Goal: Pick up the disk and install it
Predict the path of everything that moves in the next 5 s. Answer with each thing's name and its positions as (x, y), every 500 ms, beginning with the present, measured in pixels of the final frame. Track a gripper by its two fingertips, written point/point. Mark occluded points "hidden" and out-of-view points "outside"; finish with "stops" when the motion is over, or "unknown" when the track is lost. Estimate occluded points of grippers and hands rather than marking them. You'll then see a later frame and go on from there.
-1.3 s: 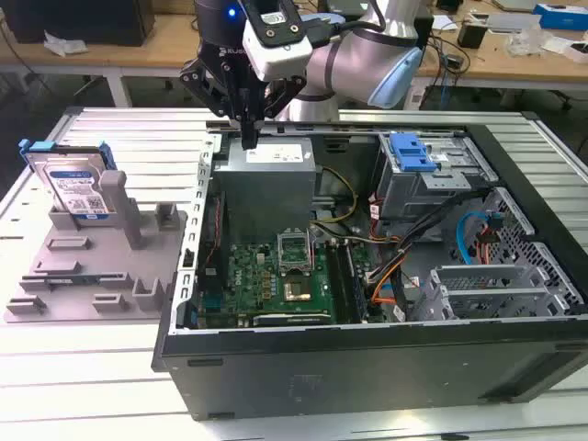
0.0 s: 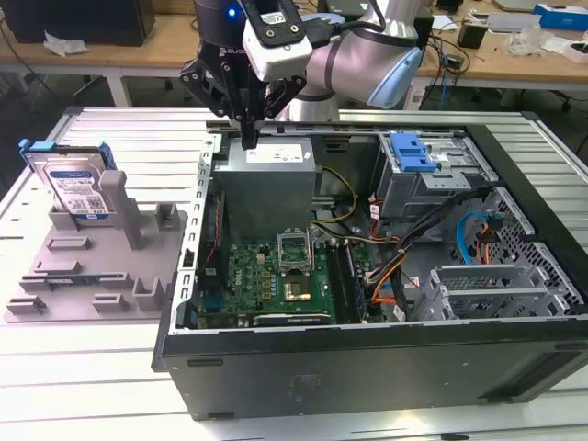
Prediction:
gripper: (256, 144)/(255, 144) (251, 144)/(250, 144) (241, 143)/(240, 143) (227, 141)/(226, 141) (209, 141)/(209, 141) (192, 141)/(192, 141) (167, 139)/(167, 139) (150, 138)/(149, 138) (131, 134)/(131, 134) (118, 131)/(118, 131) (104, 127)/(103, 127)

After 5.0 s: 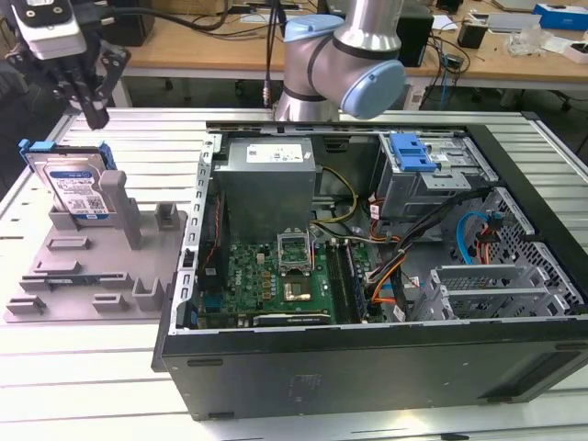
gripper: (104, 127)/(103, 127) (87, 122)/(86, 122) (78, 119)/(78, 119) stops

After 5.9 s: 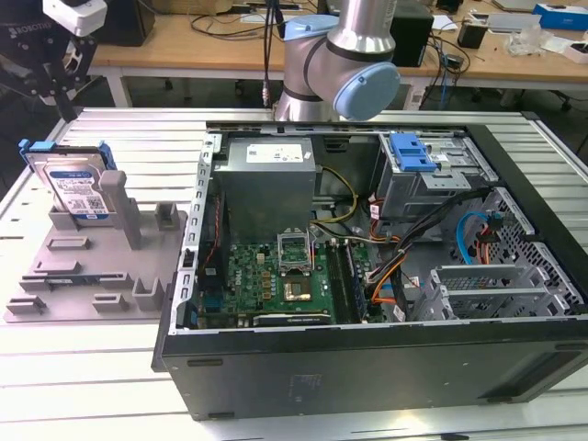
gripper: (73, 121)/(73, 121) (73, 121)/(72, 121) (72, 122)/(72, 122) (71, 123)/(71, 123) (71, 123)/(70, 123) (70, 124)/(70, 124) (69, 124)/(69, 125) (69, 125)/(69, 125) (69, 125)/(68, 125) (70, 123)/(67, 128) (71, 119)/(64, 132)

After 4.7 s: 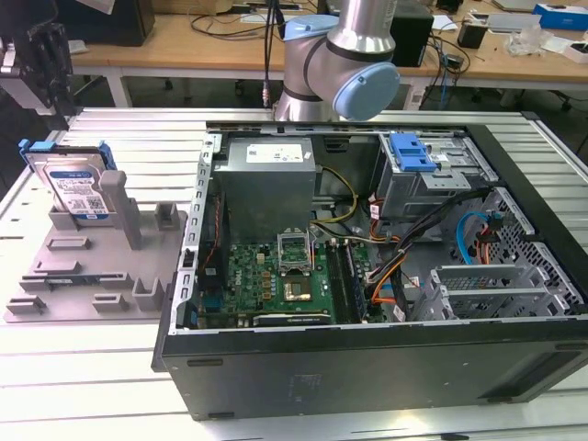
gripper: (71, 121)/(66, 131) (72, 117)/(63, 133) (71, 117)/(63, 133) (67, 116)/(58, 132) (59, 115)/(49, 131) (53, 116)/(43, 132) (53, 116)/(43, 132) (51, 118)/(40, 134) (49, 119)/(37, 135) (49, 121)/(37, 137) (50, 124)/(38, 140)

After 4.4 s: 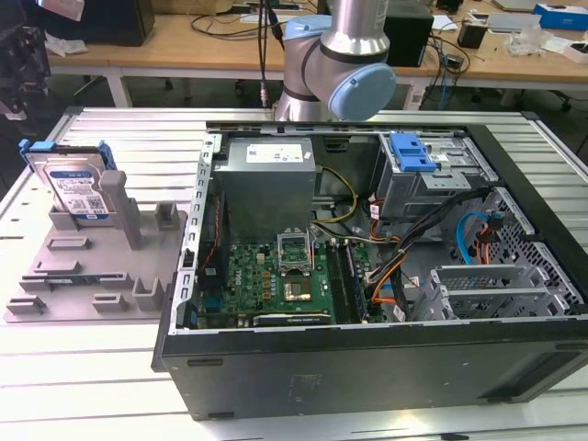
gripper: (49, 121)/(37, 137) (50, 123)/(38, 140) (51, 125)/(39, 142) (52, 128)/(40, 144) (52, 131)/(41, 147) (53, 133)/(41, 149) (53, 135)/(42, 151) (53, 137)/(42, 153) (54, 138)/(42, 155) stops

